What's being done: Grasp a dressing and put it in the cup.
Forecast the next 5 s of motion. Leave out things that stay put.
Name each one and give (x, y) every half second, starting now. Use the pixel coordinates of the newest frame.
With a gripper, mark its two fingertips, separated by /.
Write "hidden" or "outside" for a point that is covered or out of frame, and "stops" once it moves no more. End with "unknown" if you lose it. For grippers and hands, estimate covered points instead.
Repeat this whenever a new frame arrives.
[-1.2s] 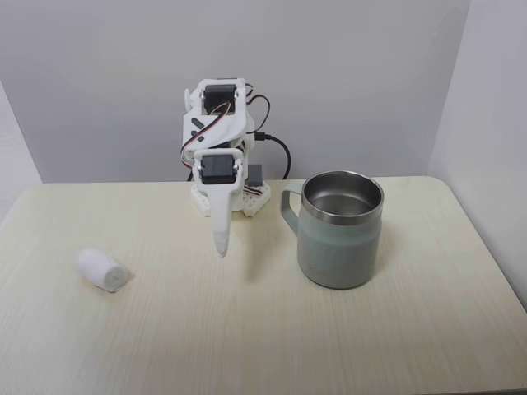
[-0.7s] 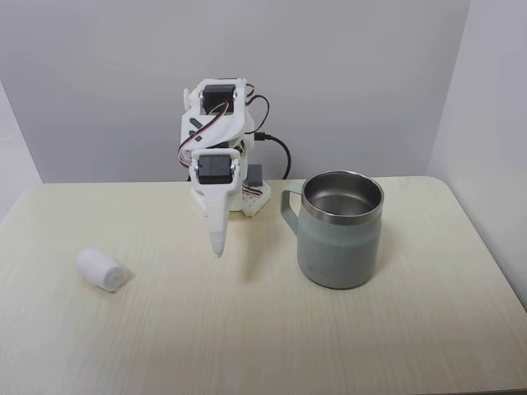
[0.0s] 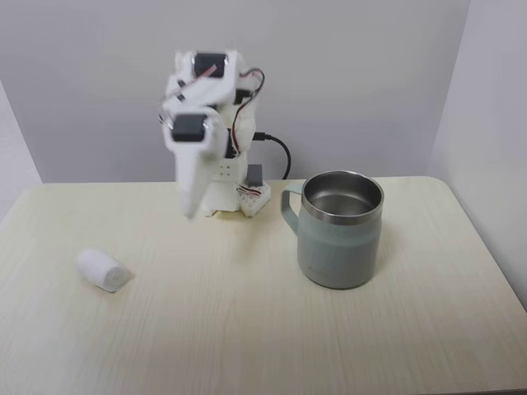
white gauze roll: (103, 270) (103, 270) (107, 270) (114, 270) (120, 270) (112, 232) (144, 170) (248, 141) (284, 161) (320, 180) (341, 192)
white robot gripper: (189, 218)/(191, 214) (89, 229)/(127, 219) (63, 245)/(107, 230) (86, 263)/(116, 247) (110, 281)/(125, 263) (99, 245)/(117, 227) (132, 186)/(149, 168) (247, 161)/(246, 143) (292, 170)/(276, 160) (338, 180)/(306, 176) (366, 181)/(323, 183)

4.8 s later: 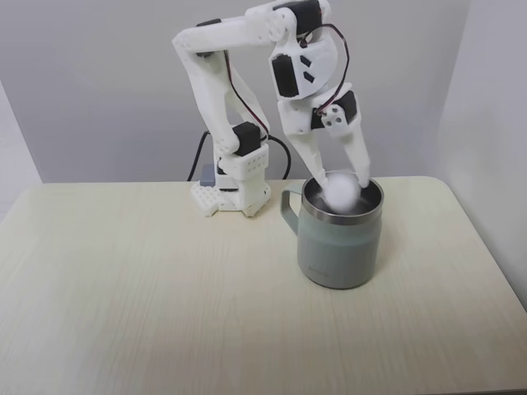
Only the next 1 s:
white robot gripper: (365, 186)/(324, 186) (369, 173)/(320, 179) (371, 165)/(324, 173)

